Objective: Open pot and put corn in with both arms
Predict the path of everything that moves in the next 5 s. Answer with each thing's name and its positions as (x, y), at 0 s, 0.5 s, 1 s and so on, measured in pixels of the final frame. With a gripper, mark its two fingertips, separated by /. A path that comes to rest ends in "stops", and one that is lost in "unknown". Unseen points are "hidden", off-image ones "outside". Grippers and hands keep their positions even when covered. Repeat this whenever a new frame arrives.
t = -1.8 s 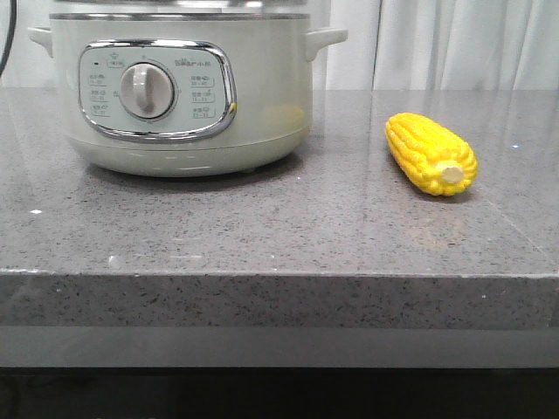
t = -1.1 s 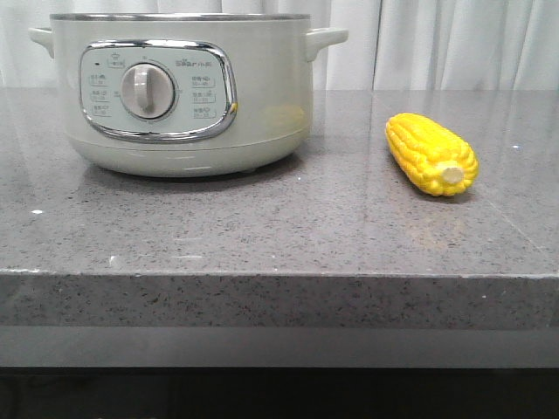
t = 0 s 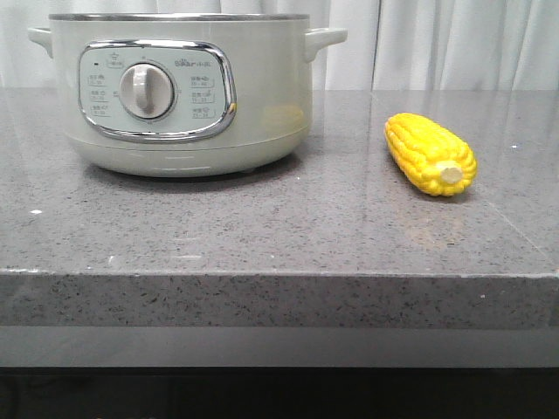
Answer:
yellow corn cob: (431, 155) (431, 155) (431, 155) (430, 154) (434, 124) (442, 79) hidden hidden hidden hidden hidden
robot's right gripper: outside (484, 18)/(555, 20) (411, 92)/(469, 94) (405, 147)/(459, 146) (412, 159)/(455, 158) (422, 1)/(468, 4) outside outside (196, 15)/(248, 22) outside outside

